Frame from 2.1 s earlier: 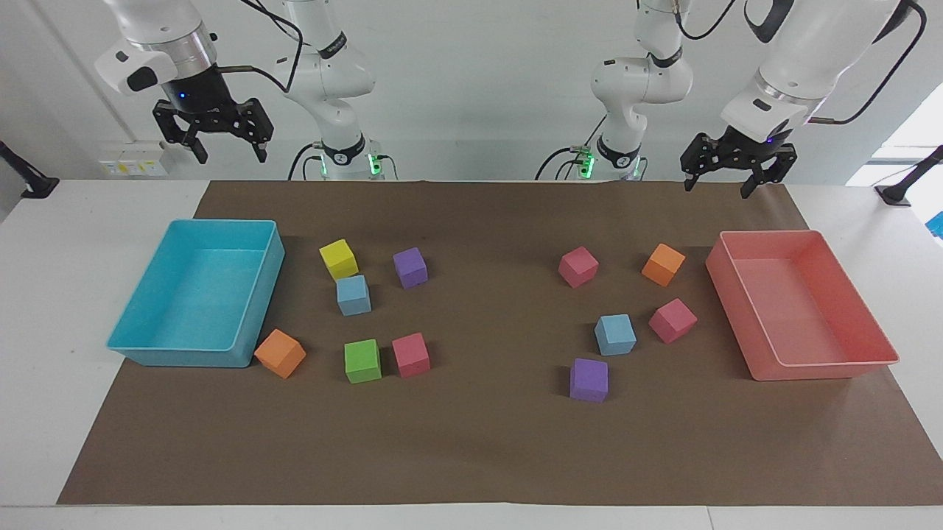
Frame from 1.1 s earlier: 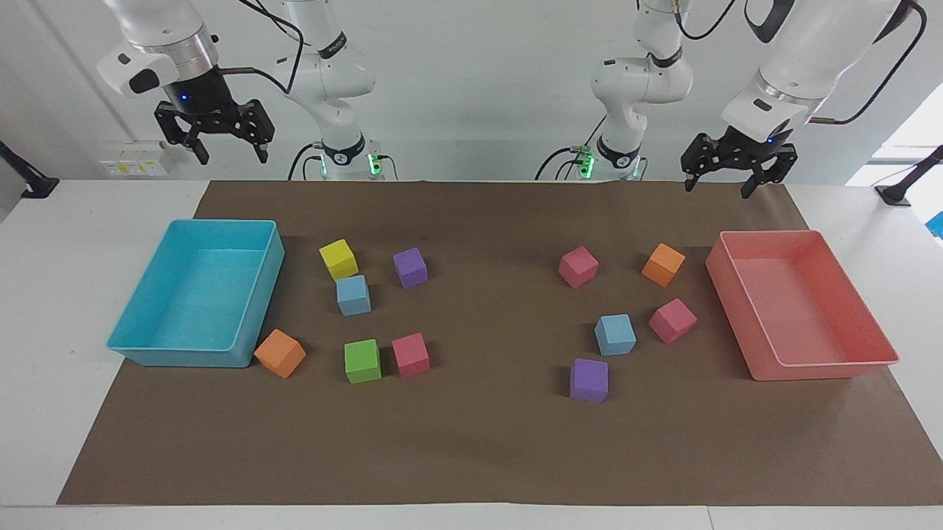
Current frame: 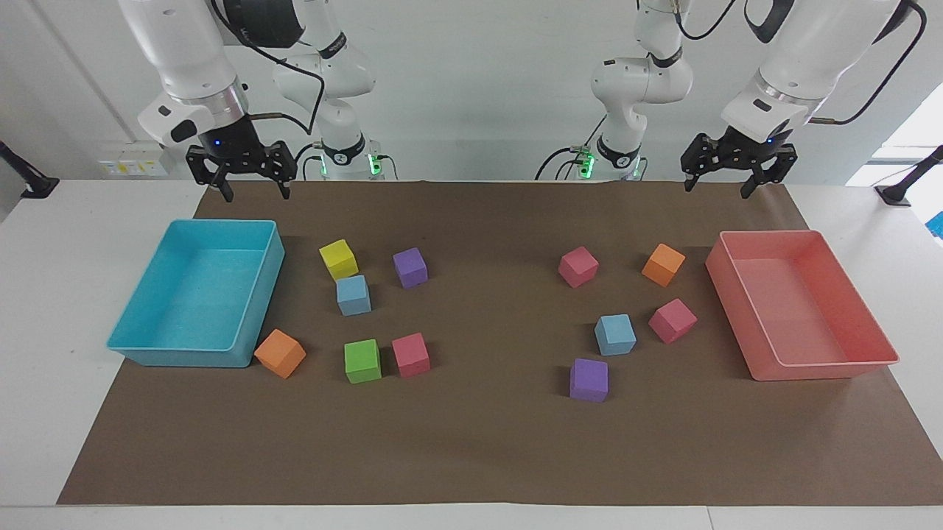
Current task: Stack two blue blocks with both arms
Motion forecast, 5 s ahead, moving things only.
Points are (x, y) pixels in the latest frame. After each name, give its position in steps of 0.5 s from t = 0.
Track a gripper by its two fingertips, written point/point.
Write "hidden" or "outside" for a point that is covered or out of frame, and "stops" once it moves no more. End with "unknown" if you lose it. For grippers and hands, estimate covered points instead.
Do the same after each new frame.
blue block: (354, 294) (354, 294) (354, 294) (354, 294) (354, 296) (354, 297) (353, 297) (351, 292) (367, 280) (411, 273) (457, 283)
robot's right gripper: (232, 198)/(284, 195) (285, 242)/(334, 235) (321, 292)/(364, 284) (325, 293)/(366, 286) (336, 297)/(375, 290) (337, 301)/(375, 293) (342, 303)/(366, 296) (340, 302)/(365, 296) (340, 282)/(367, 277) (411, 274)/(438, 271) (465, 298)/(491, 296)

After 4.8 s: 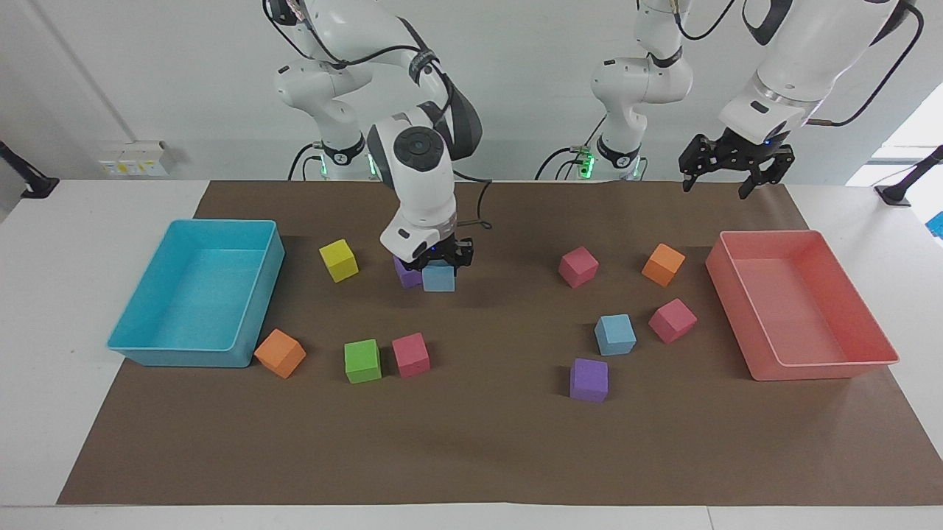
blue block: (439, 274) (479, 295) (501, 307) stops
robot's left gripper: (690, 189)/(742, 194) (690, 189)/(742, 194) (690, 189)/(742, 194) (690, 189)/(742, 194) (690, 189)/(742, 194) (690, 189)/(743, 194) (686, 204)/(739, 210) (662, 240)/(713, 246) (626, 278)/(672, 281) (601, 315)/(643, 316) (597, 330)/(637, 329)
robot's right gripper: (442, 283)/(468, 282) (481, 303)/(506, 301) (486, 314)/(511, 313) (484, 316)/(509, 315) (485, 317)/(509, 313) (478, 314)/(517, 309) (463, 313)/(506, 309) (445, 305)/(488, 304) (454, 309)/(491, 301) (467, 310)/(480, 305) (472, 308)/(472, 308)

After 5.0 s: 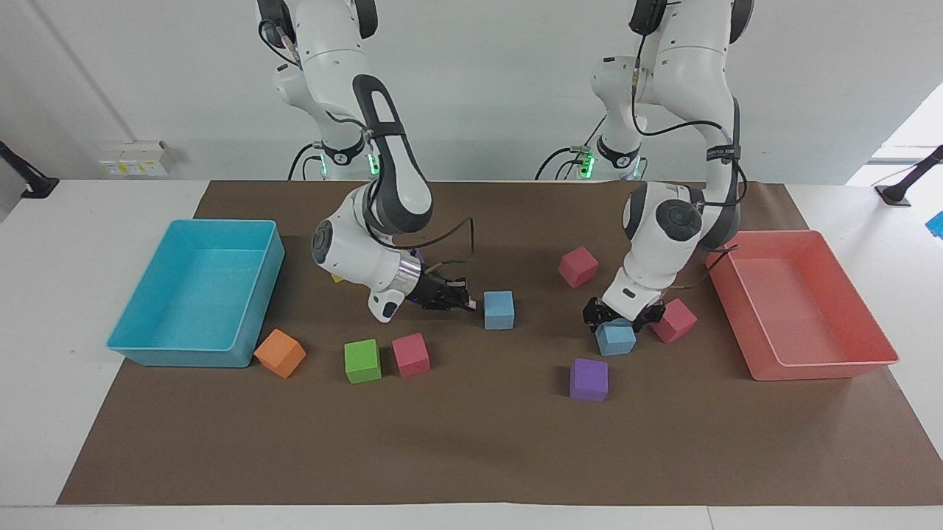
blue block: (614, 334) (616, 336) (616, 336) (616, 320) (601, 312) (538, 295) (506, 299) stops
robot's left gripper: (597, 329)/(638, 329) (593, 339)/(632, 337) (604, 343)/(630, 341) (604, 331)/(630, 328) (567, 312)/(593, 310) (508, 299)/(535, 296) (490, 307)/(514, 304) stops

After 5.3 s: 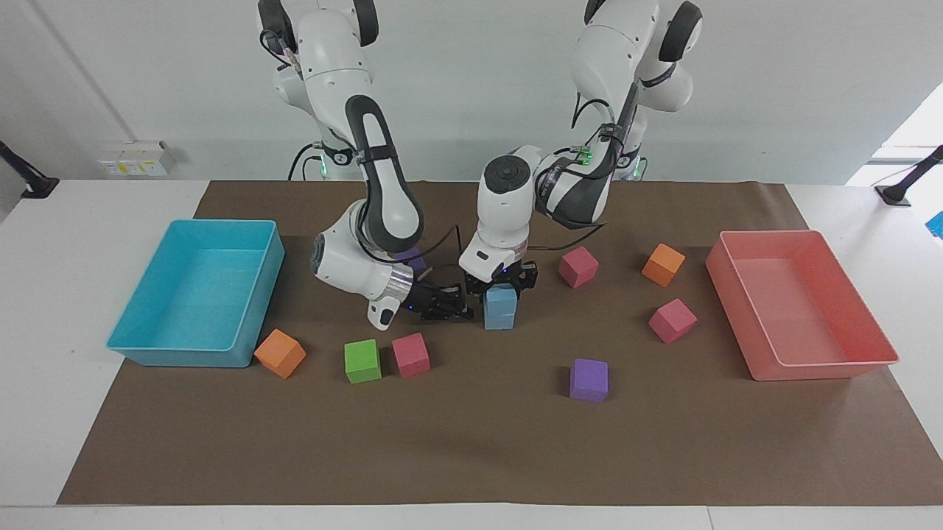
robot's left gripper: (483, 303)/(516, 299) (482, 294)/(524, 289) (515, 263)/(558, 258) (596, 234)/(643, 234) (653, 215)/(704, 218) (698, 194)/(751, 198) (699, 191)/(753, 196) (698, 191)/(752, 195) (701, 191)/(754, 195) stops
robot's right gripper: (470, 316)/(471, 316) (470, 317)/(470, 317) (458, 315)/(459, 315) (406, 319)/(412, 317) (324, 314)/(364, 303) (281, 294)/(327, 290) (263, 252)/(311, 252) (238, 209)/(288, 211) (218, 191)/(268, 194) (203, 170)/(254, 175) (202, 163)/(255, 166)

